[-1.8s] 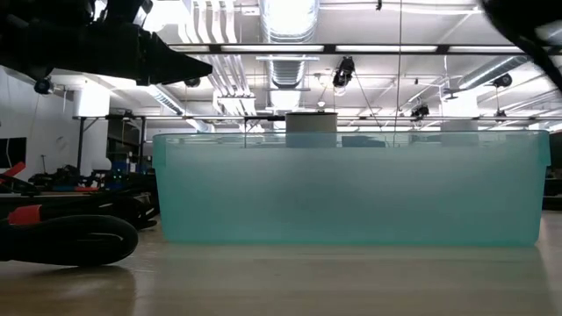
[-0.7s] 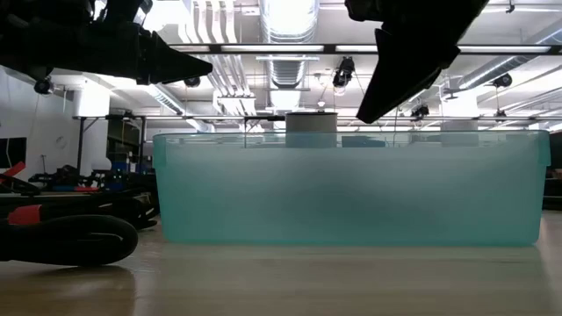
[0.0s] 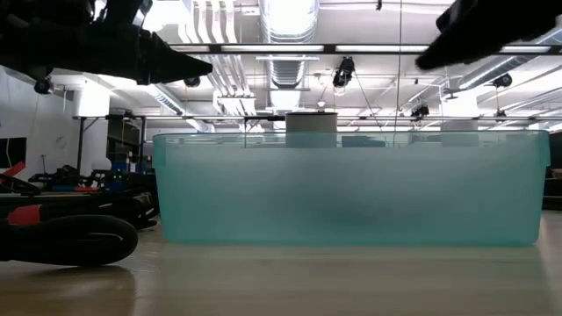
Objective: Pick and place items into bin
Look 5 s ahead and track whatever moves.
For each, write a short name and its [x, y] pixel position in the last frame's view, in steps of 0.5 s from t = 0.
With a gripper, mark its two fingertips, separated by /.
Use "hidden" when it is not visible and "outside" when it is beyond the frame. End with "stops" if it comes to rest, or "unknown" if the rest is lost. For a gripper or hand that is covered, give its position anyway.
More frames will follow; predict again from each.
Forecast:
black cable bundle with red strap: [58, 212] [58, 212] [58, 212] [58, 212] [58, 212] [58, 212] [58, 212] [58, 212] [59, 212] [61, 212] [141, 174]
robot's left gripper: [207, 69]/[208, 68] [207, 70]/[208, 73] [208, 71]/[208, 74] [208, 74]/[209, 76] [208, 74]/[209, 73] [217, 77]/[217, 70] [173, 113]/[178, 88] [79, 178]/[84, 156] [58, 220]/[59, 207] [66, 218]/[63, 215] [78, 156]/[77, 154]
robot's right gripper: [415, 70]/[411, 72] [402, 5]/[400, 7] [383, 42]/[382, 43] [413, 32]/[412, 33] [428, 43]/[427, 44] [428, 44]/[427, 45] [425, 53]/[424, 53] [425, 53]/[424, 53] [425, 53]/[424, 53] [425, 53]/[424, 53] [425, 58]/[424, 58]

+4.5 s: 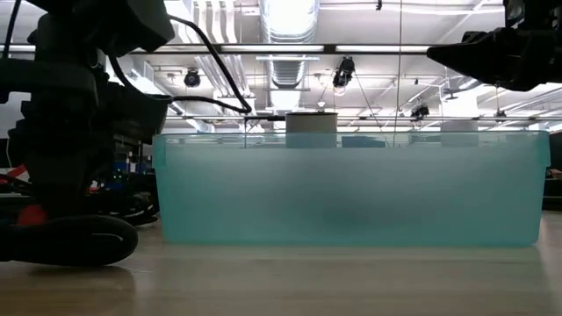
black cable bundle with red strap: [61, 212] [141, 174] [221, 136] [300, 98] [318, 149] hidden hidden hidden hidden hidden hidden
black coiled power cable: [48, 241] [48, 241] [48, 241] [48, 241] [48, 241] [48, 241] [48, 241] [48, 241] [48, 241] [48, 239] [104, 141]
robot's left gripper: [66, 218]/[63, 215] [78, 156]/[77, 154] outside [297, 92]/[296, 92] [301, 96]/[300, 88] [238, 62]/[242, 17] [131, 91]/[129, 26] [46, 194]/[33, 146] [24, 232]/[10, 196] outside [64, 97]/[62, 89]
robot's right gripper: [425, 53]/[424, 53] [425, 58]/[424, 58] [425, 58]/[424, 57] [424, 58]/[424, 58] [424, 63]/[423, 63] [424, 66]/[423, 65] [424, 65]/[423, 65] [424, 66]/[423, 66] [424, 67]/[423, 67] [424, 62]/[424, 62] [425, 49]/[424, 50]

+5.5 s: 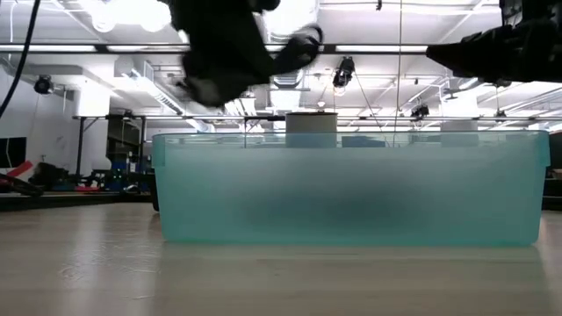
robot's left gripper: [261, 69]/[261, 65] [277, 113]/[284, 100] [118, 102]/[148, 77] outside outside outside outside outside outside [121, 132]/[135, 127] [188, 139]/[198, 139]

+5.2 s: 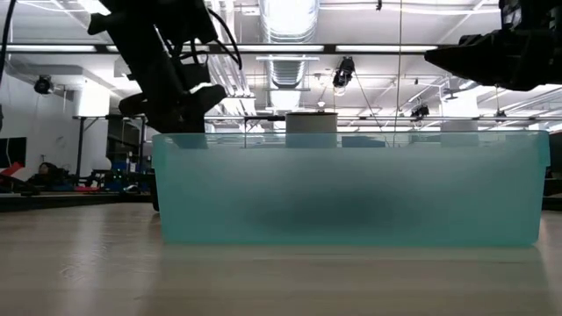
robot's left gripper: [186, 144]/[196, 144] [181, 144]/[203, 144] [155, 117]/[180, 79] outside outside outside outside outside outside outside [33, 170]/[25, 167]

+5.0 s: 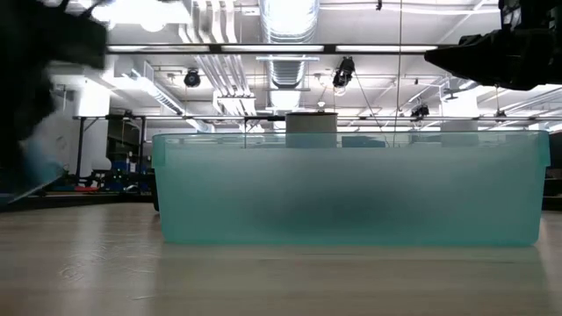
robot's left gripper: [33, 170]/[25, 167] [180, 126]/[184, 129] [204, 141]/[208, 148] [262, 102]/[259, 98] [226, 105]/[226, 105] [162, 74]/[162, 74] [137, 75]/[137, 75] [126, 80]/[126, 80] [122, 75]/[122, 75] [123, 80]/[123, 80] [124, 83]/[124, 83]
robot's right gripper: [423, 56]/[422, 56] [423, 56]/[422, 56] [423, 57]/[422, 57] [423, 56]/[422, 57] [422, 71]/[421, 71] [422, 71]/[421, 71] [426, 77]/[425, 78] [442, 86]/[440, 87] [445, 78]/[444, 79] stops

